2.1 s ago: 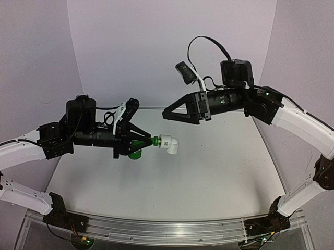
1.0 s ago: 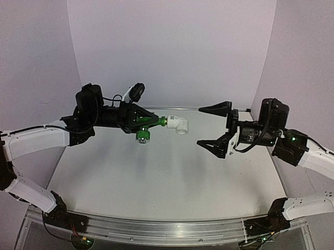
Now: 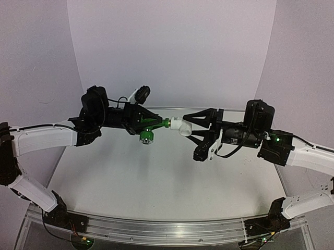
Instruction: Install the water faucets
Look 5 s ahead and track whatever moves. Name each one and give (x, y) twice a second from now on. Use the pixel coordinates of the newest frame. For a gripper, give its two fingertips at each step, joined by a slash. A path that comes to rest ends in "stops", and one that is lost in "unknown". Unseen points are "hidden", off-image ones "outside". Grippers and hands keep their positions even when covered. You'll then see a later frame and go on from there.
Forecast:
green faucet: (152, 127) (153, 126) (152, 128) (149, 131) (144, 138) (147, 137) (151, 130) (154, 128) (155, 128) stops
white pipe elbow fitting: (182, 126) (181, 123) (182, 123) (180, 125) (174, 133) (177, 132) (181, 125) (185, 123) (186, 125) stops
robot's left gripper: (162, 123)/(161, 120) (163, 124)/(163, 121) (163, 122)/(163, 122) (158, 124)/(158, 130) (154, 129)/(155, 135) (155, 131)/(157, 133) (159, 117)/(158, 115) (165, 122)/(164, 119) (167, 124)/(166, 120) (167, 125)/(166, 122) (167, 128)/(166, 124)
robot's right gripper: (184, 133)/(184, 118) (182, 130)/(182, 120) (182, 124)/(183, 113) (178, 122)/(179, 117) (172, 120)/(173, 119) (188, 92)/(193, 71) (198, 138)/(198, 104) (190, 130)/(191, 108) (185, 129)/(185, 116) (185, 128)/(185, 119) (185, 129)/(185, 120)

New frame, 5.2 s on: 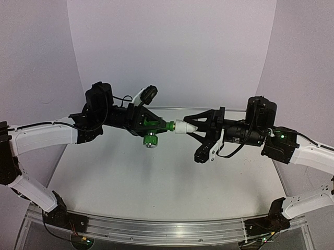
green faucet: (156, 130) (156, 130) (152, 132) (150, 133) (150, 135) (151, 135) (152, 134) (154, 133) (156, 132) (153, 132) (149, 134)
white pipe elbow fitting: (186, 127) (186, 127) (183, 127) (180, 128) (179, 130) (181, 132) (184, 131) (185, 128) (187, 126) (183, 125) (178, 126)
robot's left gripper: (167, 129)/(165, 125) (167, 129)/(165, 126) (162, 128)/(161, 128) (157, 121)/(157, 128) (156, 122)/(158, 128) (162, 135)/(163, 137) (162, 124)/(162, 122) (167, 127)/(167, 125) (167, 127)/(167, 127) (159, 130)/(159, 134) (153, 129)/(154, 136)
robot's right gripper: (185, 129)/(185, 120) (185, 129)/(185, 120) (181, 135)/(182, 123) (177, 131)/(177, 124) (174, 128)/(176, 120) (204, 125)/(209, 86) (195, 145)/(196, 120) (189, 132)/(190, 117) (188, 131)/(189, 119) (182, 136)/(183, 128) (177, 129)/(177, 130)

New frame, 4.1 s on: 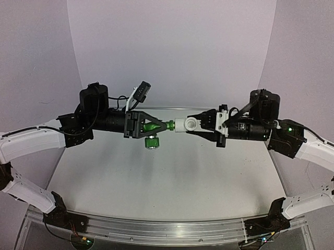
green faucet: (156, 131) (152, 133) (148, 134) (145, 136) (148, 124) (156, 133) (154, 133) (152, 134) (152, 134) (153, 136) (154, 137)
white pipe elbow fitting: (187, 125) (182, 125) (176, 126) (171, 126) (177, 113) (188, 126) (186, 126) (183, 128) (183, 129) (185, 131) (186, 133)
robot's left gripper: (166, 127)/(166, 127) (156, 130)/(156, 135) (153, 128)/(154, 135) (150, 129)/(153, 132) (156, 119)/(157, 119) (167, 130)/(167, 128) (164, 125)/(164, 126) (164, 123)/(164, 128) (157, 124)/(158, 131) (155, 126)/(157, 131) (163, 134)/(164, 136)
robot's right gripper: (187, 131)/(188, 119) (179, 135)/(180, 129) (177, 128)/(177, 130) (190, 107)/(194, 91) (194, 135)/(196, 98) (187, 132)/(188, 112) (186, 128)/(186, 118) (184, 134)/(184, 122) (177, 136)/(176, 132) (185, 131)/(186, 106) (197, 148)/(198, 113)

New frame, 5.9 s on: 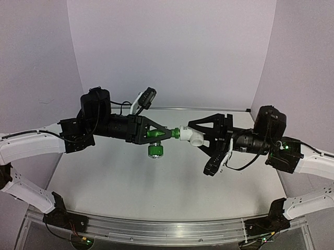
green faucet: (160, 139) (157, 135) (152, 136) (148, 139) (148, 135) (151, 130) (156, 131) (159, 135) (159, 136) (159, 134) (157, 134)
white pipe elbow fitting: (192, 135) (189, 130) (184, 130) (179, 133) (177, 128) (179, 121) (186, 124) (190, 130) (191, 132) (190, 129) (188, 127)
robot's left gripper: (171, 135)/(171, 134) (167, 128)/(167, 129) (161, 127)/(161, 133) (156, 130)/(157, 138) (154, 131)/(156, 135) (159, 120)/(160, 119) (166, 127)/(167, 125) (170, 133)/(170, 130) (171, 135)/(171, 132) (171, 127)/(170, 128) (164, 123)/(165, 129)
robot's right gripper: (188, 138)/(189, 124) (185, 134)/(186, 120) (179, 135)/(181, 125) (175, 136)/(176, 133) (196, 107)/(200, 84) (200, 152)/(201, 118) (192, 143)/(194, 124) (186, 136)/(187, 126) (186, 132)/(187, 125) (186, 134)/(186, 121) (180, 138)/(180, 130)

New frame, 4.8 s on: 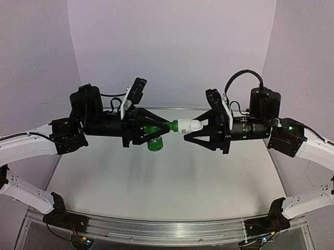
green faucet: (158, 133) (154, 135) (154, 137) (158, 137) (161, 137) (162, 136) (161, 136) (159, 136) (158, 136) (154, 138) (153, 140)
white pipe elbow fitting: (190, 126) (184, 130) (184, 132) (191, 134) (193, 133) (192, 129) (191, 129) (190, 130) (189, 129) (186, 132) (186, 132)
robot's left gripper: (169, 123)/(169, 128) (162, 123)/(163, 130) (162, 131)/(163, 134) (168, 131)/(169, 131) (172, 132)/(173, 131) (172, 132)/(173, 132) (171, 131)/(172, 132) (170, 132)/(171, 133) (163, 127)/(164, 129) (163, 130)/(163, 132) (166, 132)/(165, 135)
robot's right gripper: (185, 137)/(185, 127) (180, 143)/(178, 128) (206, 127)/(214, 85) (194, 141)/(200, 118) (192, 136)/(196, 125) (196, 140)/(198, 127) (191, 121)/(194, 104) (189, 111)/(194, 89) (197, 125)/(202, 88) (186, 138)/(186, 114) (184, 132)/(184, 121)

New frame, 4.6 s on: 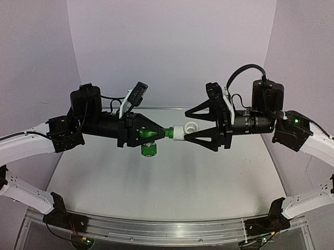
white pipe elbow fitting: (186, 132) (186, 132) (185, 133) (184, 135) (185, 133) (187, 127) (189, 130) (190, 132) (189, 133) (186, 135) (181, 126)
robot's left gripper: (164, 131)/(164, 134) (166, 132)/(165, 135) (165, 135)/(165, 139) (164, 135)/(165, 139) (163, 130)/(164, 135) (168, 128)/(169, 132) (170, 130)/(171, 135) (170, 133)/(170, 138) (167, 133)/(168, 139) (164, 134)/(165, 140) (162, 129)/(164, 133)
robot's right gripper: (185, 137)/(186, 115) (184, 131)/(184, 121) (182, 131)/(183, 124) (180, 129)/(181, 124) (188, 131)/(187, 115) (185, 143)/(182, 117) (182, 134)/(181, 124) (181, 134)/(180, 125) (177, 132)/(176, 125) (177, 133)/(176, 118) (192, 144)/(190, 113)

